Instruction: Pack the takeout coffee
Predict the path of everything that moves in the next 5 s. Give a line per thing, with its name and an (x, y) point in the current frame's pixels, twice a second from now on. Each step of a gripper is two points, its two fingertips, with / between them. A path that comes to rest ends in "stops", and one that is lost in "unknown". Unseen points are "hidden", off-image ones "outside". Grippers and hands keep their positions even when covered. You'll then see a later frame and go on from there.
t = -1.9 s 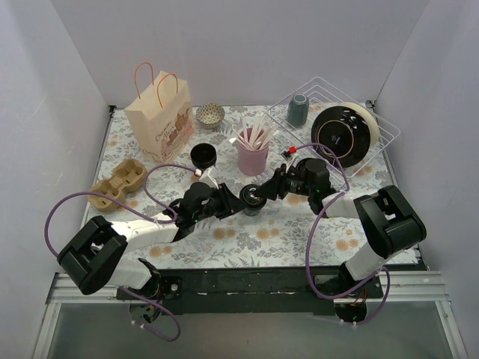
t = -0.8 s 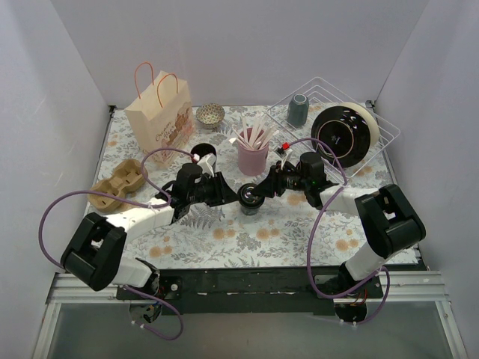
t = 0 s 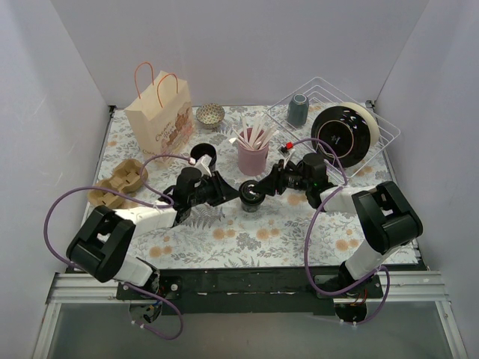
robot's left gripper: (235, 197)/(239, 195) (221, 192)/(230, 188) (228, 198)/(235, 196) (229, 194)/(236, 192) (232, 190)/(237, 189) (233, 192)/(237, 190) (232, 191)/(238, 190) (226, 192)/(237, 189) (223, 193)/(235, 190) (228, 189)/(238, 187) (234, 194)/(239, 193)

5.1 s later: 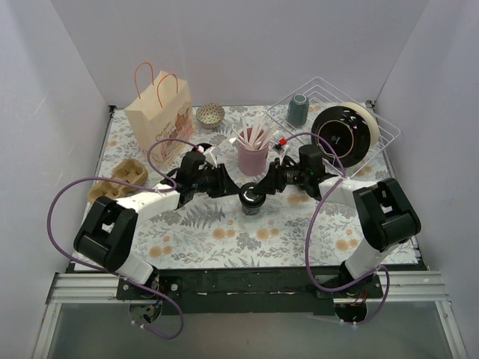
black lidded coffee cup: (252, 199) (254, 196) (252, 195) (247, 197) (242, 198) stops
robot's left gripper: (235, 194)/(240, 193) (239, 190)/(245, 189) (233, 193)/(241, 191) (228, 194)/(237, 192) (219, 194)/(230, 192) (216, 188)/(227, 186) (222, 192)/(230, 191) (220, 186)/(229, 185) stops
robot's right gripper: (253, 191)/(256, 187) (257, 187)/(260, 183) (251, 187)/(254, 183) (247, 190)/(250, 185) (242, 192)/(244, 186) (239, 193)/(241, 188) stops

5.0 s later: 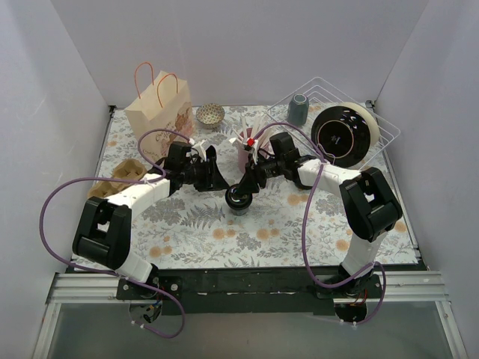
black lidded coffee cup: (239, 199) (239, 199) (239, 200) (240, 201) (243, 206) (246, 207) (246, 207) (246, 207) (247, 207) (248, 208) (252, 208)
robot's left gripper: (222, 188)/(229, 187) (223, 190)/(229, 189) (224, 191)/(230, 190) (223, 186)/(233, 184) (222, 182)/(233, 180) (202, 166)/(225, 161) (188, 185)/(212, 186) (183, 184)/(207, 186) stops
robot's right gripper: (238, 194)/(240, 188) (238, 194)/(240, 188) (239, 193)/(241, 188) (238, 192)/(241, 187) (244, 198)/(252, 188) (250, 189)/(264, 179) (249, 193)/(268, 178) (239, 205)/(257, 190) (236, 205)/(254, 190) (234, 211)/(251, 195) (243, 209)/(260, 195)

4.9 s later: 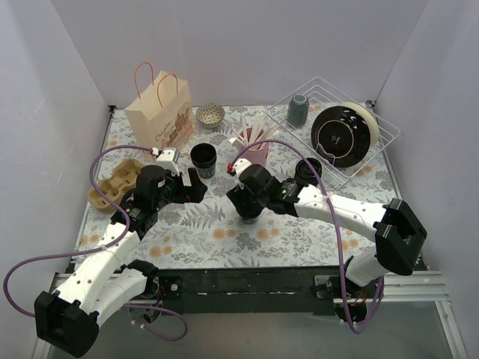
black lidded coffee cup: (249, 208) (278, 207) (311, 207) stops
paper bag with orange handles: (160, 118) (160, 118) (160, 118) (160, 118) (160, 118) (160, 118) (161, 118) (160, 100) (166, 108) (209, 171) (213, 194)
open black cup: (204, 160) (204, 160) (204, 160) (204, 160) (204, 160) (204, 160) (204, 160) (204, 160) (204, 160) hidden (210, 142)
robot's left gripper: (181, 185)/(206, 186) (181, 185)/(206, 186) (179, 184)/(204, 184) (158, 177)/(184, 167) (140, 127)/(157, 108) (132, 125)/(143, 109) (138, 115)/(139, 114) (123, 81)/(124, 80) (129, 83)/(131, 81) (171, 143)/(171, 142) (176, 174)/(177, 173)
robot's right gripper: (240, 209)/(257, 195) (270, 208)/(290, 198) (303, 201)/(325, 200) (305, 197)/(332, 196) (298, 189)/(324, 184) (294, 190)/(318, 182) (293, 189)/(317, 181) (295, 189)/(319, 181) (299, 188)/(324, 179) (300, 196)/(322, 191) (287, 194)/(304, 190)

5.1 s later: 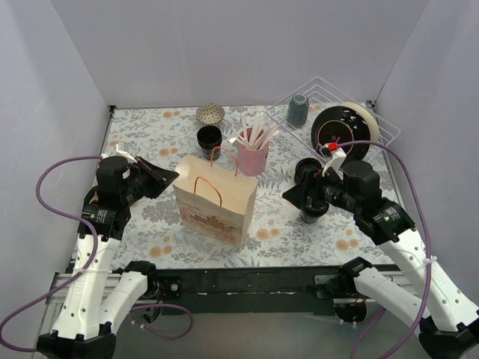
paper bag with orange handles: (215, 200) (221, 206) (223, 204) (219, 200) (212, 194) (216, 189) (216, 191) (217, 192) (221, 194) stops
robot's left gripper: (176, 174)/(177, 172) (180, 186)/(180, 185) (181, 183)/(182, 182) (180, 184)/(184, 177) (148, 177)/(159, 160) (158, 168)/(171, 152) (131, 171)/(144, 151) (106, 178)/(118, 158) (103, 182)/(115, 166) (110, 184)/(118, 172) (111, 189)/(120, 176)
robot's right gripper: (283, 193)/(299, 189) (268, 193)/(282, 189) (254, 183)/(267, 179) (258, 169)/(258, 169) (250, 160)/(250, 160) (253, 164)/(253, 164) (253, 169)/(253, 169) stops

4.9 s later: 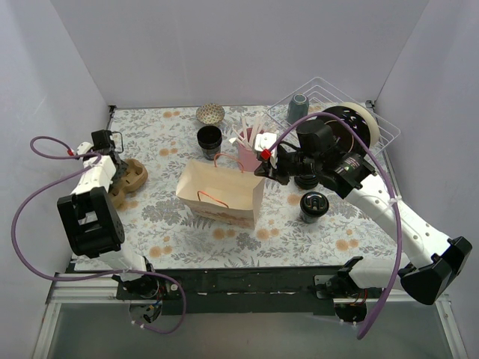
brown cardboard cup carrier: (117, 184) (117, 184) (117, 183) (116, 182) (116, 182) (117, 182) (116, 182) (116, 182) (116, 181) (116, 181) (112, 173)

